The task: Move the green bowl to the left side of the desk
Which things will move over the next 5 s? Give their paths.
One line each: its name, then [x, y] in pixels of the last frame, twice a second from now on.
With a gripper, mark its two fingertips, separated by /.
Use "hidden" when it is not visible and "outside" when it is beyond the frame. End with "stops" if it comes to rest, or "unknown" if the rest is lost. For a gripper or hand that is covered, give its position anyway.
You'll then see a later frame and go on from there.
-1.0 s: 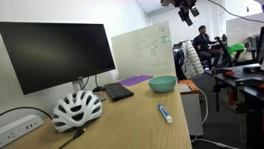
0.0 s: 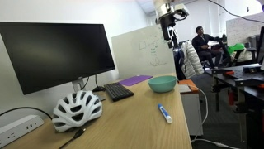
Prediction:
green bowl: [163, 84] [163, 84] [163, 84] [163, 84] [159, 84] [151, 81] [140, 77] [132, 88] [128, 98] [126, 108] [125, 115]
gripper: [176, 48]/[171, 48] [177, 61]/[167, 65] [183, 70]/[169, 74] [181, 79]/[167, 82] [175, 84]/[169, 85] [166, 80]/[165, 80] [155, 73]/[154, 73] [148, 78]/[148, 78] [139, 94]/[139, 94] [137, 99]/[135, 101] [137, 84]/[132, 87]

